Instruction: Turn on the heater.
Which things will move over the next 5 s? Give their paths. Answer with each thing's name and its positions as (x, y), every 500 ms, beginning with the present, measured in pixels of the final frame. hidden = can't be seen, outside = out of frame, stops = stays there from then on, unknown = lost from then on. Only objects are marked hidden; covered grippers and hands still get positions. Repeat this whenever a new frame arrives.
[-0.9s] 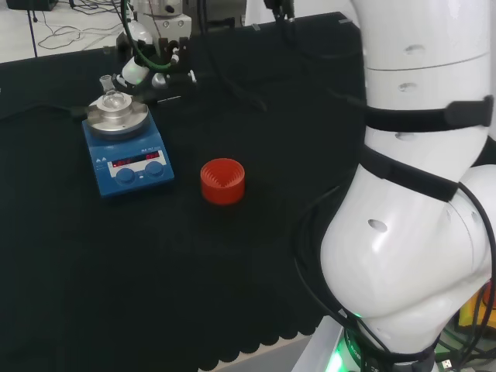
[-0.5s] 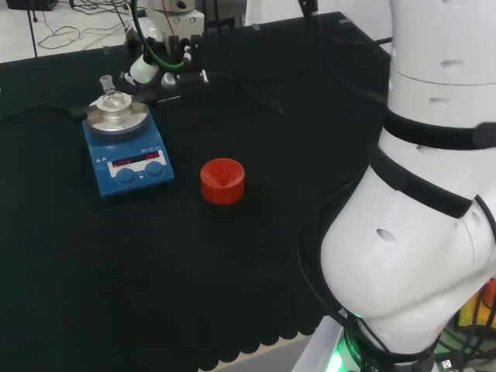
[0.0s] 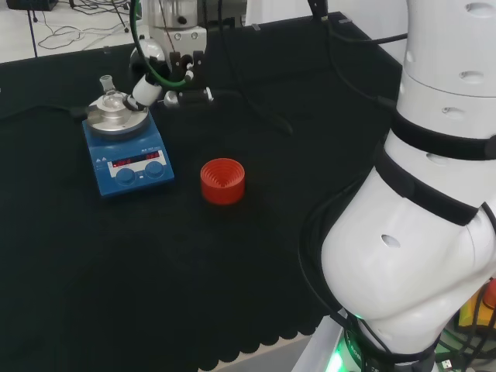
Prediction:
robot's hand: (133, 90) (141, 135) (145, 152) (146, 153) (143, 166) (144, 168) (146, 171) (150, 173) (149, 174) stops

